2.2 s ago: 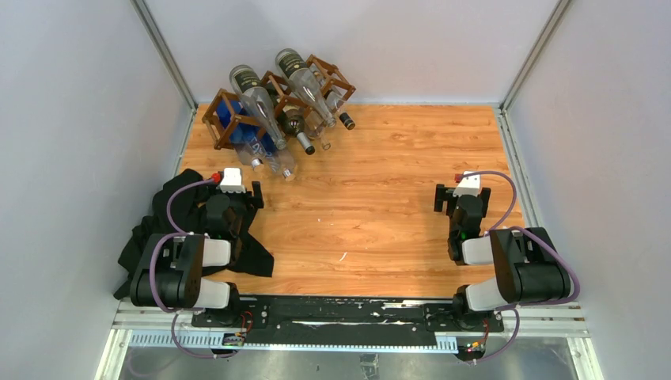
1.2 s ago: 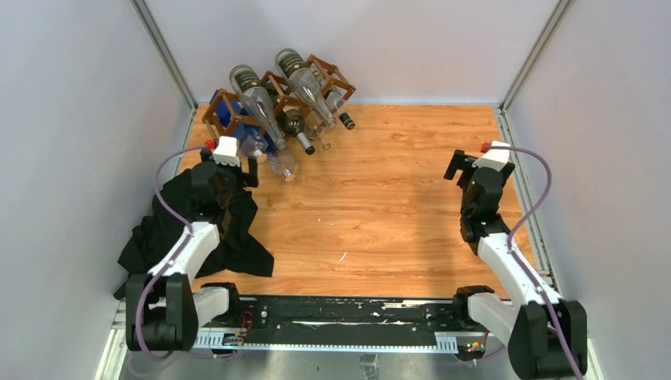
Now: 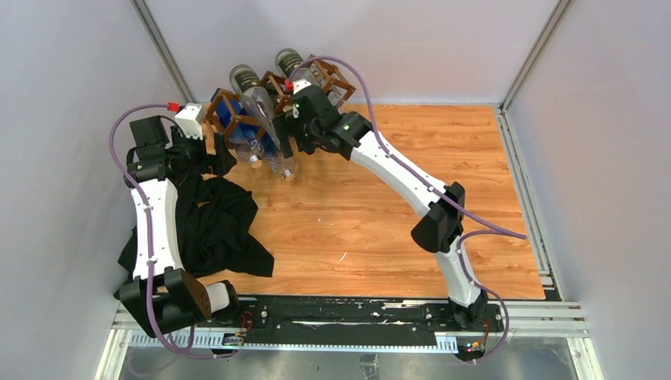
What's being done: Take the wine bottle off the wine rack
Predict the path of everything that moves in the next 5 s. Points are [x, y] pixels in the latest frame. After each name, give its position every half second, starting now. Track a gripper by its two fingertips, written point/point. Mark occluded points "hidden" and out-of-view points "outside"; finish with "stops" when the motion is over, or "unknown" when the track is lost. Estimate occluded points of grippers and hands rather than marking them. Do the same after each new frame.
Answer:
clear glass wine bottle: [257, 102] [257, 102] [257, 102] [257, 102] [255, 100] [256, 104] [261, 112] [270, 144] [306, 217] [332, 274] [335, 298]
robot's left gripper: [208, 155]/[236, 160] [217, 164]/[243, 172] [223, 168]/[248, 176] [224, 167]/[248, 177] [226, 167]/[249, 177] [224, 169]/[248, 180] [224, 170]/[247, 182] [224, 164]/[248, 180] [231, 160]/[254, 182] [240, 173]/[260, 196] [237, 172]/[258, 188]
robot's right gripper: [284, 148]/[312, 137] [270, 151]/[294, 140] [264, 146]/[283, 140] [263, 141]/[276, 138] [267, 140]/[275, 139] [273, 143]/[281, 142] [282, 149]/[290, 148] [296, 159]/[303, 157] [308, 163]/[309, 162] [315, 171]/[315, 170] [290, 296]/[300, 268]

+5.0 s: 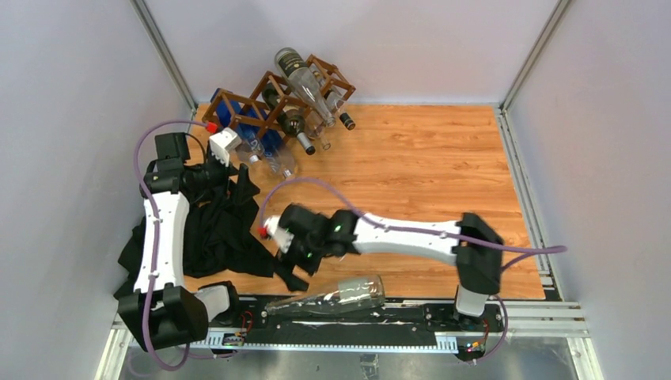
clear glass wine bottle: [334, 297] [340, 305] [344, 299] [348, 283] [338, 249] [322, 217] [318, 212] [334, 205] [373, 174] [392, 141] [391, 123]
robot's left gripper: [239, 172]/[260, 189] [228, 171]/[250, 185] [226, 167]/[249, 181] [224, 160]/[247, 175] [231, 160]/[252, 175] [266, 180]/[281, 196] [287, 195]/[301, 216] [295, 202]/[310, 223] [292, 185]/[309, 206] [277, 172]/[297, 190] [274, 164]/[295, 183]
robot's right gripper: [290, 290]/[301, 263] [306, 323]/[306, 291] [313, 318]/[315, 288] [302, 286]/[305, 275] [310, 225]/[318, 217] [312, 182]/[323, 177] [321, 177]/[332, 175] [333, 175]/[344, 174] [381, 146]/[394, 145] [391, 105]/[404, 104] [389, 92]/[401, 91]

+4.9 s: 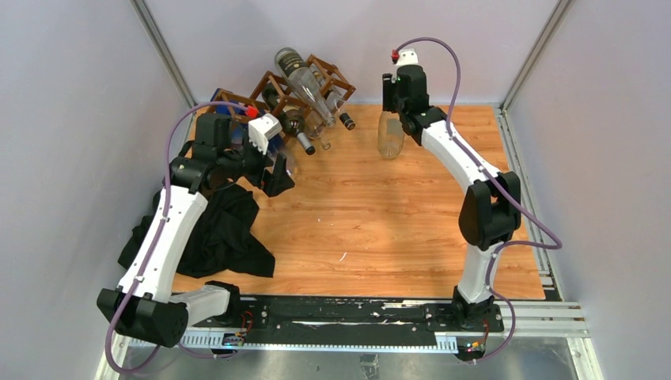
clear glass wine bottle: [391, 128] [390, 113] [389, 105] stops
robot's left gripper: [273, 164]/[295, 183] [274, 164]/[295, 183] [276, 163]/[296, 181] [269, 157]/[291, 176] [238, 142]/[264, 155] [234, 153]/[261, 168] [240, 153]/[265, 169] stops
robot's right gripper: [388, 95]/[400, 93] [389, 80]/[400, 79] [389, 72]/[400, 72] [386, 56]/[414, 56] [378, 51]/[409, 50] [316, 119]/[339, 113] [308, 120]/[328, 116] [309, 114]/[323, 113] [308, 115]/[320, 117] [309, 112]/[315, 114] [308, 116]/[312, 118]

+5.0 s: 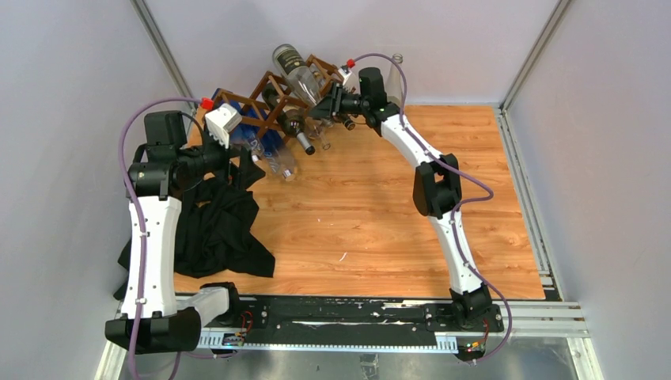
clear glass wine bottle: [300, 78] [306, 86] [311, 98] [312, 121] [296, 164] [280, 197] [271, 208] [267, 207] [269, 200] [267, 200] [267, 210]
robot's left gripper: [242, 153]/[265, 171] [244, 154]/[266, 175] [245, 151]/[265, 176] [252, 149]/[267, 181] [270, 165]/[269, 201] [281, 183]/[273, 214] [285, 194]/[275, 224] [287, 198]/[277, 225] [290, 182]/[288, 210] [287, 188]/[285, 215] [286, 196]/[289, 227]
robot's right gripper: [308, 116]/[312, 118] [311, 119]/[316, 122] [318, 130]/[322, 135] [324, 152]/[328, 156] [319, 204]/[324, 206] [306, 238]/[311, 237] [293, 246]/[299, 244] [290, 245]/[296, 242] [288, 229]/[301, 216] [295, 226]/[312, 210] [306, 212]/[324, 193]

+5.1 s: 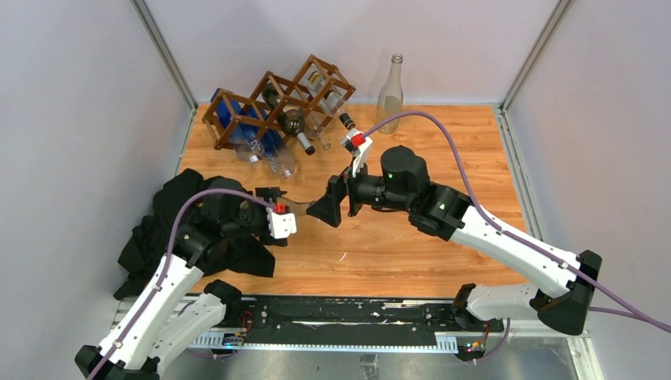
clear glass wine bottle: [267, 211] [282, 210] [285, 218] [323, 214] [359, 182] [395, 148] [422, 120] [425, 113] [426, 108] stops
robot's left gripper: [286, 194]/[291, 225] [295, 191]/[305, 221] [299, 200]/[309, 228] [295, 174]/[310, 205] [267, 144]/[291, 166] [259, 148]/[284, 169] [259, 156]/[282, 179] [259, 157]/[281, 180] [258, 157]/[281, 181] [239, 155]/[263, 176] [234, 143]/[244, 176]
robot's right gripper: [307, 210]/[325, 190] [301, 203]/[320, 182] [282, 188]/[297, 173] [308, 180]/[316, 173] [387, 114]/[399, 111] [413, 96]/[425, 95] [424, 89]/[436, 89] [426, 77]/[437, 77] [420, 71]/[448, 72] [434, 52]/[466, 58] [376, 118]/[406, 118]

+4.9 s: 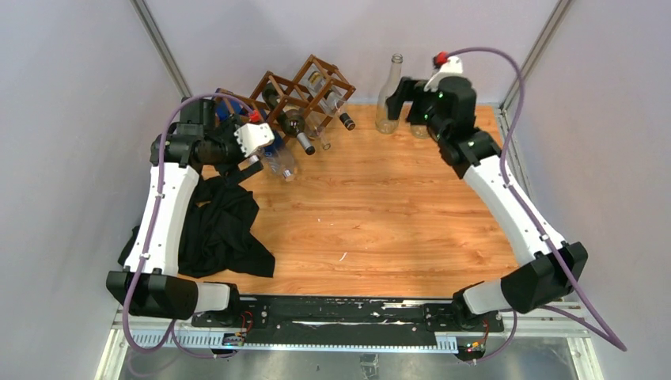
blue square bottle: [236, 127] [236, 127] [236, 127] [236, 127] [239, 132] [246, 146] [248, 156] [251, 177] [266, 212] [270, 216] [270, 223]
robot's left gripper: [232, 144]/[247, 175] [247, 145]/[240, 176] [253, 143]/[239, 169] [252, 142]/[243, 159] [255, 153]/[246, 171] [251, 164]/[242, 183] [251, 172]/[242, 192] [244, 189]/[235, 209] [246, 208]/[237, 229] [248, 204]/[244, 228] [253, 210]/[249, 235]
robot's right gripper: [389, 99]/[420, 101] [364, 146]/[393, 143] [366, 148]/[395, 146] [364, 153]/[392, 150] [362, 156]/[391, 153] [347, 169]/[373, 159] [338, 186]/[362, 170] [314, 193]/[333, 168] [304, 215]/[318, 184] [294, 246]/[302, 212] [277, 237]/[286, 205]

